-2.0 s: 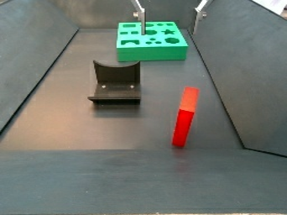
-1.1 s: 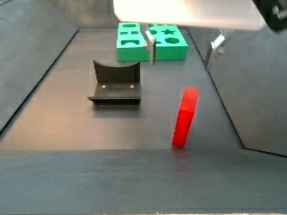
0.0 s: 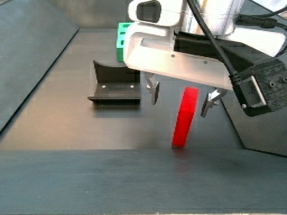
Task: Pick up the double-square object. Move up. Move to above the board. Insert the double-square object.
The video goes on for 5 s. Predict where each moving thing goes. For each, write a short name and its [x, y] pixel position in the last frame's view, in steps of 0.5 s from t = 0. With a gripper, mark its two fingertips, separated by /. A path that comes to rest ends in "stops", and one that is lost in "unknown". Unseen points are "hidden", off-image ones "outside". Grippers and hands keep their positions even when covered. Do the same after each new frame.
red double-square object: [185, 117] [177, 112] [179, 113] [181, 101] [180, 81] [181, 49] [182, 20] [177, 6] [170, 1] hidden hidden
gripper: [157, 103]/[200, 113] [168, 103]/[187, 108] [170, 104]/[189, 108] [172, 93]/[192, 98] [170, 71]/[193, 76] [170, 33]/[196, 38] [172, 3]/[199, 8] outside outside outside outside

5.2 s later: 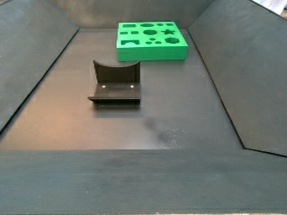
red double-square object: hidden hidden hidden [146, 0] [140, 1] [137, 2] [136, 3] [133, 7] [129, 14] [130, 20] [130, 26]
gripper: outside outside outside outside outside outside outside outside/[133, 2] [130, 7]/[130, 11] [128, 9]/[128, 14] [130, 19]/[131, 23]

